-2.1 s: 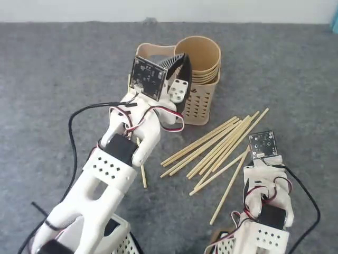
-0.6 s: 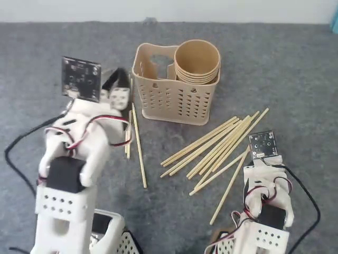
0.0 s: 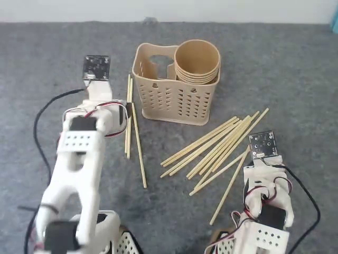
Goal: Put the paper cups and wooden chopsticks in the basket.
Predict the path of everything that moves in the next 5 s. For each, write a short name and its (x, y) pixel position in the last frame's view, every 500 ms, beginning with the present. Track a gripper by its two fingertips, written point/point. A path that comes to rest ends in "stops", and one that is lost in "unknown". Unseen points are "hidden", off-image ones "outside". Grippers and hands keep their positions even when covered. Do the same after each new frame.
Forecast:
wooden chopstick: (127, 113) (127, 113) (122, 114) (116, 115) (115, 115) (115, 115) (112, 113) (104, 107) (101, 81) (113, 29) (133, 20)
left gripper: (107, 101)/(119, 101) (112, 108)/(126, 107) (112, 110)/(122, 110) (112, 112)/(119, 112) (106, 102)/(115, 101) (105, 100)/(115, 98) (107, 102)/(116, 101) (100, 91)/(104, 91) (97, 71)/(101, 70) (102, 21)/(107, 20) (121, 2)/(128, 2)

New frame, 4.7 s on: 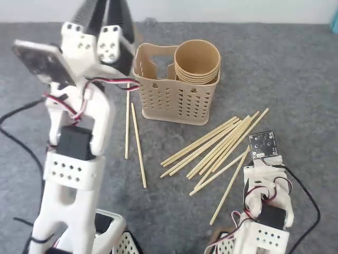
wooden chopstick: (121, 11) (141, 26) (165, 56) (175, 75) stops
wooden chopstick: (230, 185) (230, 185) (230, 185) (230, 185) (230, 185) (230, 185) (230, 185) (231, 185) (233, 186) (234, 188) (247, 172)
left gripper: (106, 0)/(112, 0) (132, 3)/(138, 3) (123, 11)/(136, 10) (101, 66)/(116, 64) (101, 116)/(115, 114) (104, 126)/(116, 123) stops
right gripper: (252, 161)/(259, 161) (252, 161)/(259, 161) (252, 161)/(259, 161) (252, 161)/(259, 161) (252, 161)/(259, 161) (254, 161)/(262, 161) (248, 144)/(262, 145) (245, 151)/(257, 153) (243, 154)/(253, 156) (243, 155)/(250, 156) (253, 140)/(257, 141)

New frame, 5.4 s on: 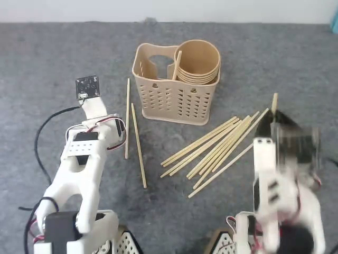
wooden chopstick: (271, 138) (280, 101) (238, 42) (178, 12) (177, 30) (175, 49) (173, 63) stops
wooden chopstick: (128, 119) (128, 119) (128, 119) (128, 119) (128, 119) (128, 119) (128, 119) (128, 119) (126, 120) (123, 122) (119, 124)
left gripper: (104, 124)/(116, 122) (104, 124)/(116, 122) (104, 124)/(116, 121) (104, 123)/(116, 120) (104, 123)/(116, 120) (104, 123)/(116, 120) (105, 122)/(118, 120) (113, 116)/(126, 114) (116, 112)/(128, 111) (116, 111)/(124, 110) (116, 109)/(121, 109)
right gripper: (271, 110)/(277, 110) (281, 70)/(288, 70) (252, 17)/(259, 16) (186, 0)/(193, 0) (210, 47)/(221, 48) (234, 94)/(249, 96) (252, 136)/(270, 139) (248, 157)/(263, 160) (246, 165)/(260, 168) stops

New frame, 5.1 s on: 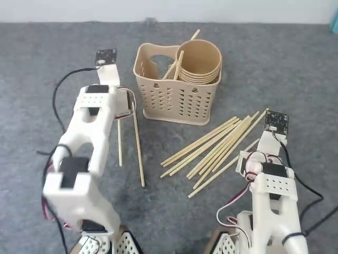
wooden chopstick: (119, 125) (99, 66) (90, 13) (137, 31) (140, 55) (142, 74) stops
left gripper: (116, 108)/(120, 108) (92, 50)/(98, 49) (71, 0)/(78, 0) (121, 3)/(127, 2) (116, 20)/(129, 19) (112, 39)/(130, 37) (113, 64)/(130, 62) (114, 90)/(130, 87) (117, 113)/(131, 110) (131, 126)/(138, 125) (129, 122)/(135, 121)

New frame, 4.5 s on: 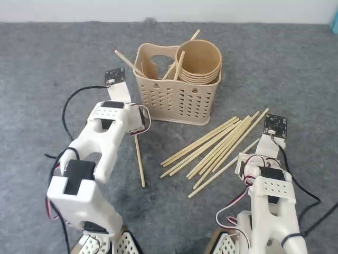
wooden chopstick: (137, 144) (135, 141) (133, 137) (132, 134) (132, 134) (131, 134) (130, 134) (126, 133) stops
wooden chopstick: (224, 168) (224, 168) (224, 168) (224, 168) (224, 168) (225, 169) (258, 150) (288, 89) (272, 36) (205, 32) (175, 54)
left gripper: (131, 126)/(138, 125) (129, 122)/(135, 121) (126, 117)/(131, 116) (124, 113)/(128, 112) (124, 113)/(128, 112) (124, 113)/(128, 112) (123, 113)/(127, 112) (118, 113)/(122, 111) stops
right gripper: (246, 165)/(260, 168) (248, 158)/(262, 163) (250, 152)/(263, 157) (251, 145)/(265, 151) (244, 147)/(255, 155) (248, 150)/(252, 154) (280, 130)/(284, 134) (311, 72)/(317, 73) (291, 22)/(300, 23) (211, 8)/(220, 8) (171, 29)/(186, 23)

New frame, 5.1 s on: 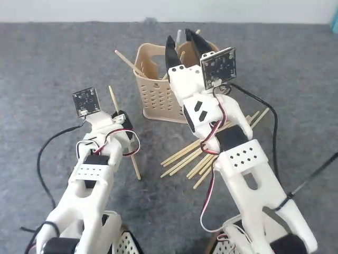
wooden chopstick: (125, 133) (125, 133) (120, 133) (110, 116) (88, 49) (115, 11) (134, 30) (141, 61) (144, 74) stops
wooden chopstick: (175, 61) (172, 78) stops
left gripper: (116, 113)/(120, 111) (116, 113)/(120, 111) (111, 112)/(115, 111) (98, 99)/(102, 97) (62, 21)/(68, 19) (93, 1)/(100, 1) (116, 11)/(122, 10) (117, 22)/(139, 20) (98, 40)/(125, 38) (92, 112)/(115, 109) (143, 148)/(161, 152)
right gripper: (170, 36)/(187, 29) (211, 69)/(220, 66) (239, 139)/(246, 140) (248, 155)/(253, 157) stops

